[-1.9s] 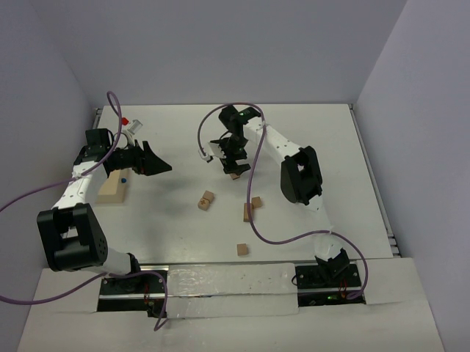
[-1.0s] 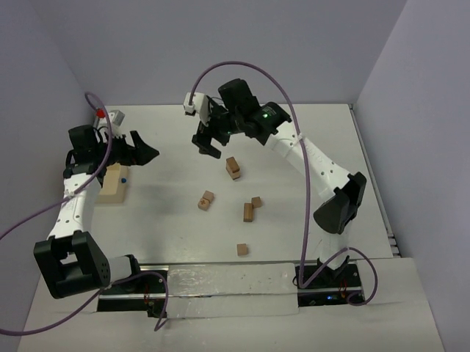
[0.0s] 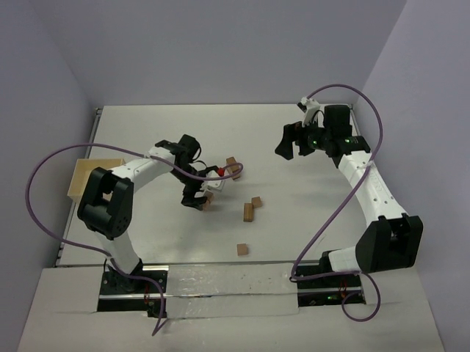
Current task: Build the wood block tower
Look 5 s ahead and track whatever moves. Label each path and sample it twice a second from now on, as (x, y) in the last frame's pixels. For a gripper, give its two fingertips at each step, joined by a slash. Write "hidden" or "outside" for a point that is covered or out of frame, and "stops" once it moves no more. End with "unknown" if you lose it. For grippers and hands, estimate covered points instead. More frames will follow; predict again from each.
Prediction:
wooden cube with cross mark: (203, 204) (203, 204) (203, 204) (204, 204) (204, 205) hidden (233, 157) (233, 163) (234, 167) stops
robot's left gripper: (211, 190)/(203, 210) (210, 189)/(202, 209) (210, 189)/(202, 209) (211, 194)/(204, 209) (210, 195)/(206, 210) (220, 152)/(231, 163) (225, 149)/(236, 159) (227, 150)/(237, 161) (228, 155)/(236, 166) stops

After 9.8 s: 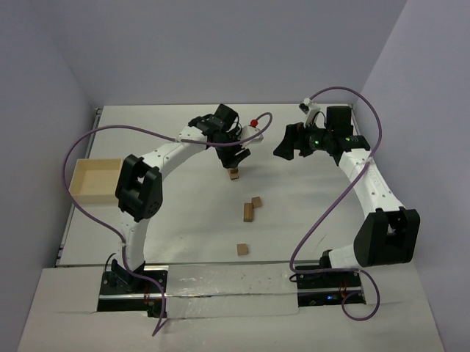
robot's left gripper: (231, 154)/(236, 167) (230, 155)/(235, 168) (230, 155)/(235, 168) (230, 155)/(235, 168) (230, 155)/(235, 168) (230, 154)/(236, 168) (231, 154)/(236, 167) (231, 154)/(236, 167) (231, 154)/(237, 169) (232, 147)/(239, 166) (215, 112)/(229, 134)

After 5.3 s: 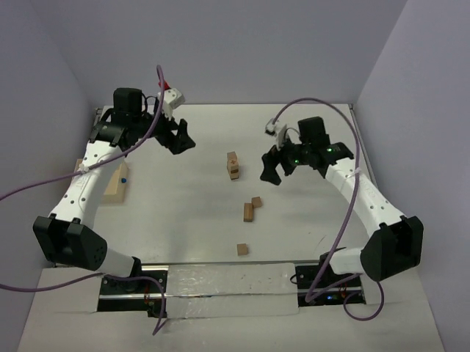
long wooden block: (248, 213) (248, 213) (248, 213) (248, 213) (247, 213) (248, 186) (248, 158) (241, 152) (237, 154) (234, 155) (233, 155)
robot's left gripper: (181, 128)/(195, 143) (183, 152)/(195, 164) (184, 153)/(196, 165) (184, 152)/(196, 165) (183, 152)/(196, 165) (185, 157)/(196, 171) (190, 164)/(198, 178) (186, 162)/(195, 175) stops
robot's right gripper: (261, 177)/(274, 160) (250, 212)/(256, 190) (246, 218)/(248, 196) (247, 225)/(249, 203) (248, 221)/(249, 205) (251, 207)/(248, 190) (252, 162)/(248, 147) (246, 160)/(242, 145) (241, 162)/(237, 148) (236, 162)/(233, 148) (236, 162)/(233, 148)

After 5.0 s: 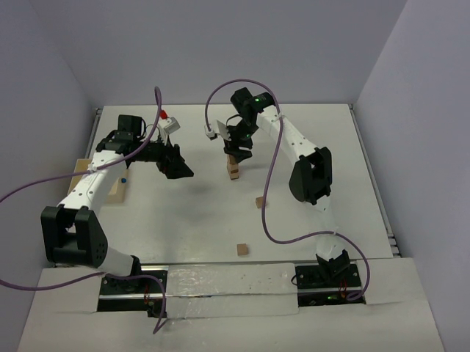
robot's left gripper: (185, 161)/(194, 173) (185, 161)/(194, 173) (185, 161)/(194, 173) (186, 162)/(194, 174) (186, 162)/(194, 174) (186, 162)/(194, 174) (186, 162)/(194, 174) (186, 162)/(194, 174) (186, 163)/(194, 174) (181, 158)/(191, 172) (176, 161)/(189, 176)
robot's right gripper: (236, 162)/(233, 148) (237, 162)/(233, 148) (237, 163)/(233, 148) (237, 164)/(233, 148) (236, 166)/(232, 149) (236, 164)/(232, 150) (235, 164)/(231, 150) (235, 165)/(231, 149) (234, 168)/(230, 148) (236, 153)/(234, 126) (266, 203)/(269, 190)

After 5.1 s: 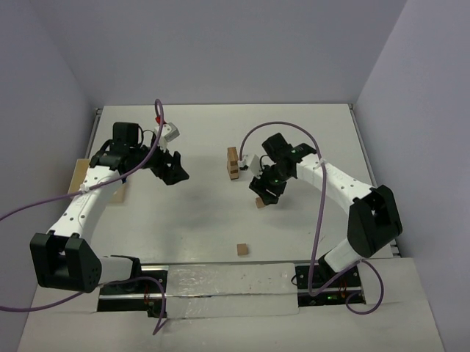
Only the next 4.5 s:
plain wooden cube: (261, 202) (261, 202) (258, 204) (250, 214) (246, 224) (243, 233) (241, 236) stops
robot's right gripper: (265, 204)/(270, 191) (256, 199)/(267, 192) (255, 201)/(261, 198) (245, 214)/(248, 210) (242, 224)/(245, 219) (239, 233)/(241, 227) (238, 236)/(240, 230) (238, 239)/(240, 233) stops

